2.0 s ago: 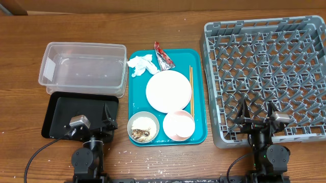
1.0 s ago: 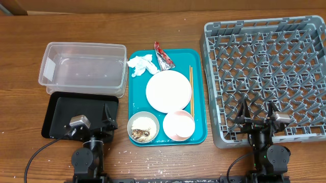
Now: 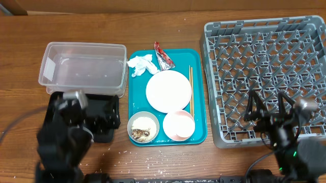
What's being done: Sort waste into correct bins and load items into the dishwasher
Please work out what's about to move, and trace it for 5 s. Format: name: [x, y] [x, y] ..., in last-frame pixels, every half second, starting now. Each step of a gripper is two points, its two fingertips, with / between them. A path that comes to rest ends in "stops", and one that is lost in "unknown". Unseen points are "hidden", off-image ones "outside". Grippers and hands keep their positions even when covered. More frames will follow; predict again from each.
white cup: [184, 127] [184, 127] [184, 127] [178, 106] [170, 76] [170, 60] [177, 62] [184, 66] [183, 68] [221, 77] [241, 110]
robot's left gripper: [89, 98]/[117, 96] [118, 83]/[142, 80] [167, 113]/[184, 121] [173, 124]/[173, 124] [152, 70]/[152, 70] [163, 64]/[163, 64] [169, 66]/[169, 66] [174, 67]/[174, 67] [177, 71]/[178, 69] [132, 76]/[144, 63] [90, 64]/[117, 54]
robot's right gripper: [252, 90]/[279, 92] [226, 80]/[249, 84] [225, 79]/[247, 88] [226, 79]/[248, 88] [218, 74]/[234, 76] [187, 76]/[195, 65] [184, 75]/[193, 61] [193, 74]/[198, 60] [188, 78]/[190, 69] [226, 86]/[237, 89] [241, 109]/[255, 118]

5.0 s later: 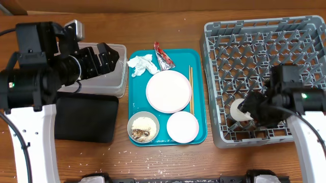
white cup: [241, 110] [229, 113] hidden hidden [228, 111] stops
small pink bowl: [182, 127] [182, 127] [182, 127] [183, 128] [210, 108] [277, 65] [294, 60] [279, 64] hidden hidden [263, 73]
robot's left gripper: [91, 64]/[117, 54] [79, 69]/[108, 60] [46, 83]/[80, 67] [35, 92]/[68, 73] stops
robot's right gripper: [241, 110]/[255, 118] [219, 108]/[241, 114] [196, 126]/[210, 124] [198, 127]/[198, 127] [218, 100]/[218, 100] [301, 78]/[301, 78] [299, 77]/[299, 77] [281, 73]/[284, 74] [261, 67]/[281, 75] [219, 68]/[250, 71] [236, 83]/[269, 85]

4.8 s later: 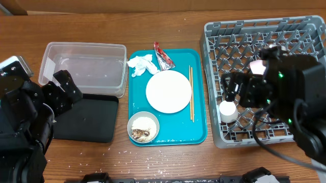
small pink bowl: [263, 73] [263, 73] hidden hidden [263, 73] [263, 73] [263, 73] [263, 73] hidden hidden [265, 80]
pale pink plate: [169, 91] [169, 91] [169, 91] [169, 91] [169, 91] [167, 92] [172, 80] [217, 49] [262, 36] [257, 41] [252, 46]
robot's right gripper: [225, 80]/[256, 81] [248, 88]/[282, 90] [245, 90]/[279, 91] [187, 90]/[213, 92] [172, 104]/[188, 111] [177, 111]/[182, 115] [181, 100]/[181, 100] [257, 65]/[257, 65] [276, 57]/[276, 57] [261, 58]/[275, 64] [192, 78]/[202, 78]

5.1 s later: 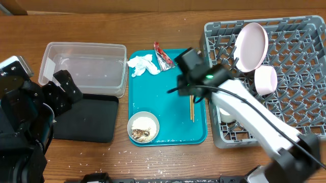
wooden chopstick: [191, 93] [188, 93] [186, 94] [186, 95] [185, 96] [189, 77] [209, 63] hidden hidden hidden hidden
robot's right gripper: [185, 87]/[194, 85] [187, 98]/[195, 96] [189, 101]/[191, 100] [188, 98]/[189, 98] [187, 101]/[190, 100] [191, 99]/[191, 99] [220, 55]/[220, 55] [199, 78]/[207, 76] [185, 94]/[197, 90] [186, 102]/[193, 99] [191, 100]/[193, 99]

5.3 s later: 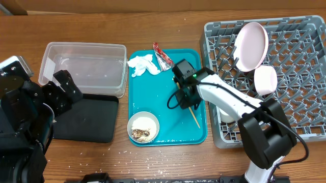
wooden chopstick: [187, 103] [213, 51] hidden hidden hidden hidden hidden hidden hidden hidden hidden
robot's left gripper: [34, 93]/[68, 73] [34, 93]/[68, 73] [34, 93]/[68, 73] [34, 93]/[68, 73] [34, 93]/[68, 73] [34, 92]/[68, 73] [34, 92]/[68, 73] [34, 92]/[68, 73] [74, 83]/[103, 69] [144, 97]/[161, 96] [149, 110]/[164, 109]
robot's right gripper: [189, 103]/[189, 103] [216, 53]/[216, 53] [213, 65]/[224, 63] [220, 79]/[252, 71] [276, 82]/[317, 82] [257, 93]/[287, 98] [246, 100]/[272, 104] stops

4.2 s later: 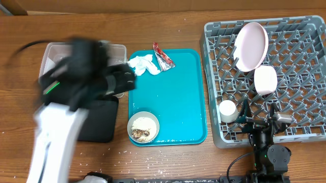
grey bowl: [143, 127] [143, 127] [144, 127] [143, 124] [141, 115] [131, 109] [102, 111] [97, 109] [94, 106] [105, 95] [117, 84]
white rice: [144, 128] [144, 127] [144, 127] [144, 124] [141, 116] [132, 110] [101, 112] [95, 117] [90, 126] stops
brown food scrap: [140, 134] [140, 133] [141, 133] [142, 132] hidden hidden [99, 118] [93, 124] [92, 135] stops
robot's left gripper: [116, 84]/[137, 78] [148, 103]/[163, 103] [150, 113]/[163, 113] [156, 117]/[159, 117] [157, 115]/[158, 115] [146, 107]/[146, 107] [110, 103]/[111, 103] [102, 106]/[102, 106] [93, 106]/[93, 106] [92, 104]/[92, 104] [111, 105]/[111, 105]

